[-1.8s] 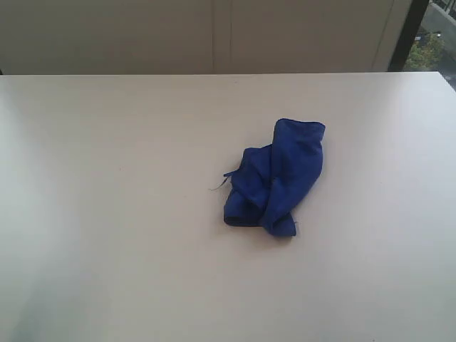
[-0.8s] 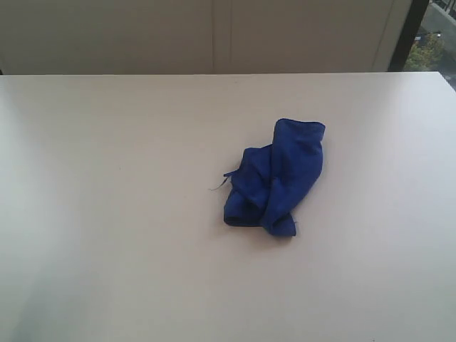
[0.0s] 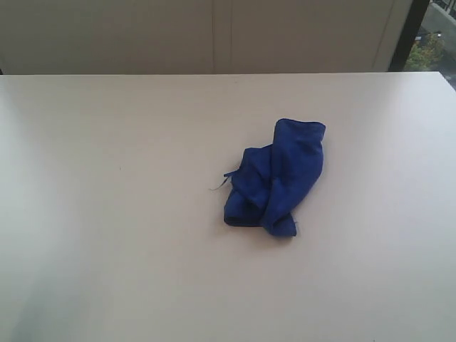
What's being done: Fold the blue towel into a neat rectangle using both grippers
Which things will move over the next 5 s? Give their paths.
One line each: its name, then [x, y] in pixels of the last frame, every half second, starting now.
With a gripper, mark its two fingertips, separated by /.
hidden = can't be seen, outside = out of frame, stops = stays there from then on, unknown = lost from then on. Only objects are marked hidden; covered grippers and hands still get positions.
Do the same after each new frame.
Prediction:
blue towel: [276, 178] [276, 178] [276, 178] [276, 178] [276, 178] [278, 178] [287, 180] [296, 181] stops
robot's right gripper: outside outside [362, 158]/[362, 158] [267, 152]/[275, 150] [236, 154]/[259, 146] [242, 158]/[246, 156] [269, 122]/[270, 122] [352, 160]/[353, 160] [345, 164]/[346, 164] [343, 161]/[344, 161] [342, 158]/[342, 158]

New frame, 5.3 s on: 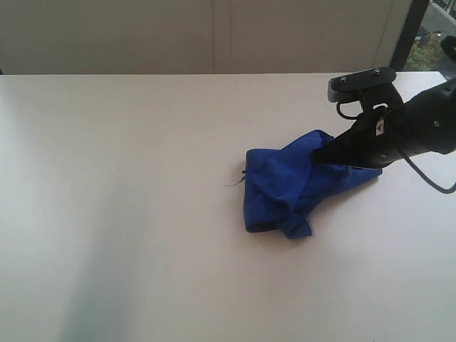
blue towel: [299, 182] [299, 182] [299, 182] [299, 182] [299, 182] [299, 182] [299, 182] [299, 182] [299, 182] [269, 176] [239, 170]
robot's left gripper: outside [68, 161]/[71, 161] [160, 161]/[162, 161] [189, 167]/[192, 167] [235, 171]/[251, 168] [245, 175]/[267, 173] [250, 186]/[272, 184] [260, 176]/[282, 174] [267, 177]/[270, 177] [210, 127]/[213, 128] [123, 84]/[126, 85]
robot's right gripper: [340, 154]/[340, 154] [339, 154]/[340, 154] [338, 158]/[338, 158] [337, 158]/[338, 157] [338, 158]/[338, 158] [338, 158]/[338, 158] [338, 158]/[338, 158] [338, 158]/[338, 158] [338, 158]/[338, 158] [353, 144]/[354, 144] [393, 93]/[394, 93]

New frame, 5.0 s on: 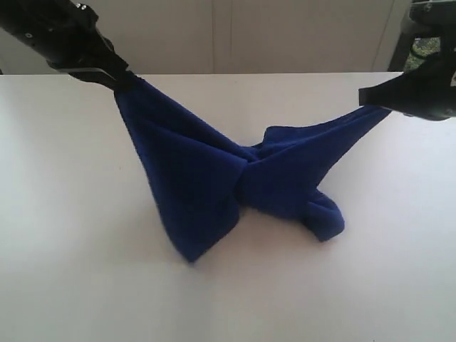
blue towel: [239, 170] [237, 166] [235, 195] [242, 237] [239, 240] [237, 230] [236, 219] [234, 207] [235, 202] [235, 200] [232, 204]
robot's left gripper: [123, 84]/[126, 85] [36, 60]/[40, 62] outside [24, 114]/[29, 115] [78, 135]/[81, 135] [67, 133]/[70, 133] [76, 129]/[79, 130] [68, 139]/[71, 140] [67, 135]/[71, 136] [69, 132]/[72, 133] [57, 133]/[83, 139]
robot's right gripper: [393, 93]/[394, 93] outside outside outside [403, 122]/[404, 122] [422, 112]/[422, 112] [398, 111]/[398, 111] [406, 114]/[407, 114] [408, 107]/[409, 107] [406, 110]/[407, 110] [396, 108]/[417, 108]

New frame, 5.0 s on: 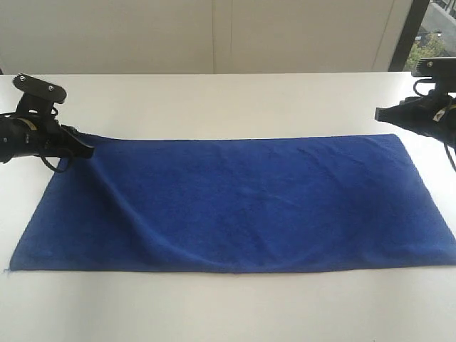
robot's left gripper: [58, 133]/[82, 138] [51, 125]/[85, 133] [44, 140]/[59, 143] [54, 201]/[57, 202] [57, 227]/[59, 227] [45, 236]/[48, 237] [54, 205]/[57, 205] [58, 192]/[60, 192] [59, 192]/[62, 193] [59, 191]/[62, 192] [58, 186]/[61, 187]
robot's right gripper: [398, 108]/[416, 108] [393, 109]/[420, 109] [406, 107]/[418, 108] [413, 140]/[413, 140] [417, 151]/[418, 151] [417, 150]/[418, 150] [427, 191]/[427, 191] [415, 232]/[415, 232] [417, 235]/[417, 235] [428, 248]/[428, 248] [419, 217]/[419, 217]

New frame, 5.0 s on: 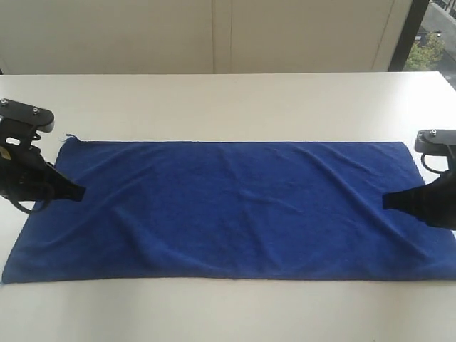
blue towel: [230, 212] [230, 212] [230, 212] [230, 212] [230, 212] [231, 211] [243, 208] [281, 204] [302, 202] [275, 193] [222, 199]
robot's left gripper: [57, 184]/[60, 184] [20, 167]/[23, 167] outside outside stops
robot's right gripper: [419, 215]/[419, 215] [447, 172]/[447, 172] outside [453, 179]/[453, 179] [417, 179]/[444, 184] [410, 197]/[438, 201] [418, 189]/[419, 189] outside outside [363, 60]/[364, 60] [206, 72]/[207, 72]

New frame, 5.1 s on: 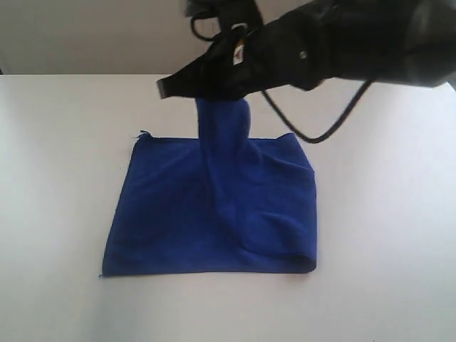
blue towel: [215, 199] [213, 206] [211, 208] [209, 208] [208, 208] [208, 208] [213, 207] [228, 206] [243, 206] [244, 215] [242, 221]
robot's right gripper: [189, 83]/[191, 83] [132, 178]/[134, 178] [125, 180]/[126, 180] [121, 163]/[122, 162] [107, 172]/[137, 157] [241, 140]/[242, 140] [277, 138]/[277, 138] [304, 147]/[304, 147] [347, 181]/[347, 181] [354, 224]/[354, 224] [335, 163]/[335, 163]

